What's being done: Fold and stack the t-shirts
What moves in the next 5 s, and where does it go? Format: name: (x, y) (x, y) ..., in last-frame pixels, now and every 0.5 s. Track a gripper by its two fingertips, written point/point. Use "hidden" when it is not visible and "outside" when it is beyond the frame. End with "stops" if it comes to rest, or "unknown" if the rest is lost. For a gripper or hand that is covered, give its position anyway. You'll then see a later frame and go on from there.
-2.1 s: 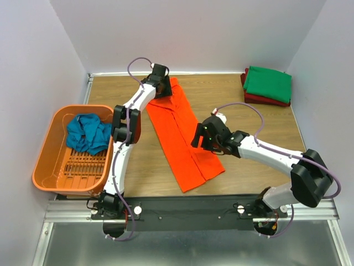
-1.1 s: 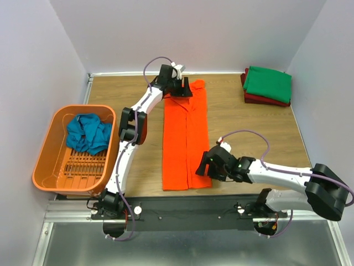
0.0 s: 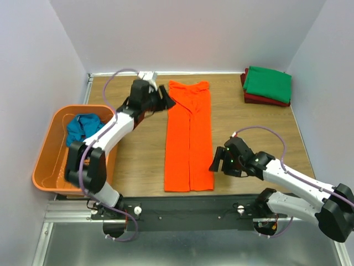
orange t-shirt: (190, 137) (190, 137) (190, 137) (190, 137) (190, 137) (190, 137) (190, 137) (190, 132) (190, 124) (190, 119) (190, 116)
robot's left gripper: (166, 104)/(175, 102) (158, 151)/(165, 149) (159, 174)/(165, 172) (162, 185)/(168, 183) (160, 187)/(167, 185) (163, 186)/(167, 185) (170, 183)/(170, 183) (180, 164)/(180, 164) (179, 138)/(179, 138) (178, 121)/(178, 121) (173, 115)/(173, 115)
robot's right gripper: (210, 169)/(225, 173) (213, 186)/(224, 191) (213, 187)/(220, 192) (210, 186)/(215, 190) (212, 188)/(213, 189) (212, 188)/(213, 189) (211, 185)/(211, 185) (207, 168)/(207, 169) (206, 143)/(206, 143) (210, 129)/(210, 129) (211, 118)/(211, 118)

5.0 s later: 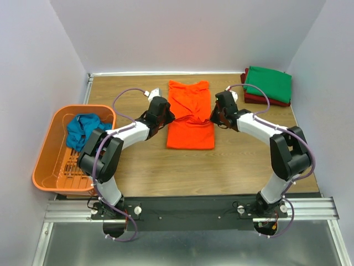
orange t-shirt: (190, 116) (190, 114) (190, 113) (189, 112) (189, 112) (189, 113) (190, 126) (194, 141) stops
robot's left gripper: (173, 115)/(173, 115) (172, 113)/(172, 113) (171, 110)/(171, 110) (166, 107)/(171, 104) (180, 110)/(180, 110) (179, 122)/(179, 122) (181, 144)/(181, 144) (184, 155)/(184, 155) (190, 168)/(190, 168) (194, 170)/(194, 170) (178, 145)/(178, 145)
robot's right gripper: (211, 118)/(211, 118) (211, 114)/(211, 114) (209, 110)/(210, 111) (206, 104)/(213, 107) (192, 113)/(195, 114) (192, 116)/(196, 118) (189, 134)/(194, 134) (193, 147)/(201, 146) (205, 142)/(214, 143) (206, 140)/(215, 141) (213, 129)/(223, 131)

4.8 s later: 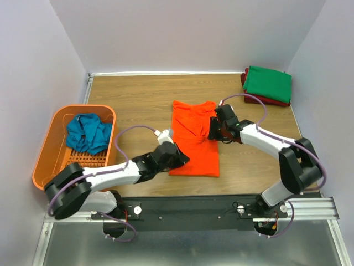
orange t-shirt: (194, 140) (194, 140) (194, 140) (194, 140) (194, 140) (194, 140) (194, 140) (194, 140) (192, 143) (192, 137) (192, 131)
robot's left gripper: (189, 159)/(189, 159) (174, 152)/(176, 151) (169, 174)/(171, 174) (168, 178)/(173, 176) (168, 177)/(173, 175) (168, 175)/(172, 174) (170, 174)/(173, 173) (173, 173)/(173, 173) (172, 174)/(172, 174) (177, 162)/(177, 162) (179, 138)/(179, 138)
robot's right gripper: (209, 137)/(219, 138) (212, 141)/(221, 144) (213, 175)/(221, 180) (215, 174)/(222, 179) (217, 176)/(222, 179) (216, 173)/(220, 177) (216, 174)/(219, 176) (217, 175)/(217, 175) (217, 175)/(217, 175) (216, 155)/(216, 155) (214, 132)/(214, 132)

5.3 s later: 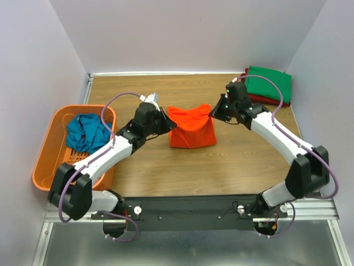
orange t-shirt: (191, 127) (191, 115) (191, 119) (193, 143) (193, 148) (184, 143) (178, 140) (178, 140) (177, 139) stops
robot's left gripper: (176, 124)/(176, 124) (172, 101)/(172, 101) (171, 108)/(171, 108) (177, 136)/(177, 136) (170, 134)/(170, 134) (161, 128)/(161, 128) (148, 122)/(155, 118) (159, 123)/(159, 123) (159, 126)/(159, 126) (155, 119)/(160, 116) (168, 139)/(172, 137)
robot's right gripper: (210, 115)/(210, 115) (206, 93)/(206, 93) (200, 100)/(200, 100) (216, 136)/(216, 136) (220, 126)/(220, 126) (215, 112)/(215, 112) (203, 128)/(211, 130) (190, 127)/(196, 128) (186, 132)/(193, 133) (194, 130)/(203, 132) (196, 145)/(203, 146)

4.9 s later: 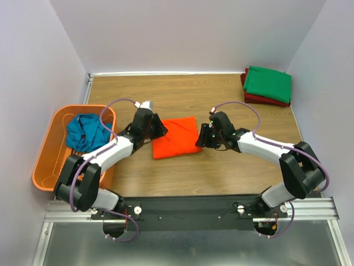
orange t-shirt: (175, 137) (175, 137) (176, 137) (177, 138) (177, 138) (177, 139) (177, 139) (173, 141) (189, 129) (214, 105) (231, 87)
robot's left gripper: (163, 131)/(168, 130) (172, 149)/(173, 148) (173, 150)/(173, 150) (172, 151)/(172, 151) (183, 137)/(183, 137) (188, 153)/(188, 153) (189, 153)/(189, 153) (188, 153)/(188, 153) (173, 116)/(173, 116) (158, 121)/(158, 121) (157, 125)/(157, 125)
robot's right gripper: (196, 144)/(204, 145) (197, 147)/(202, 147) (201, 144)/(201, 144) (205, 147)/(206, 148) (205, 137)/(214, 139) (196, 129)/(208, 132) (186, 132)/(197, 134) (186, 134)/(186, 134) (200, 125)/(200, 125) (228, 91)/(228, 91) (242, 74)/(242, 74)

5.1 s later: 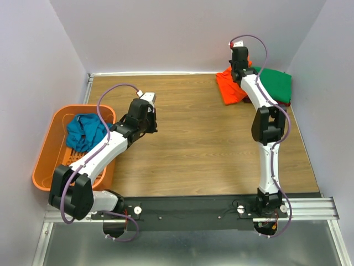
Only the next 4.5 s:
orange t-shirt: (234, 83) (246, 67) (248, 67) (259, 61) (258, 60) (257, 58) (263, 71) (266, 75) (270, 79) (272, 83)
robot's right gripper: (243, 70)/(243, 70) (252, 54)/(252, 54) (256, 54)/(256, 54) (266, 48)/(266, 48) (265, 47)/(265, 47) (265, 43)/(265, 43) (275, 59)/(275, 59) (271, 67)/(289, 71) (238, 77)/(255, 83) (208, 117)/(224, 120)

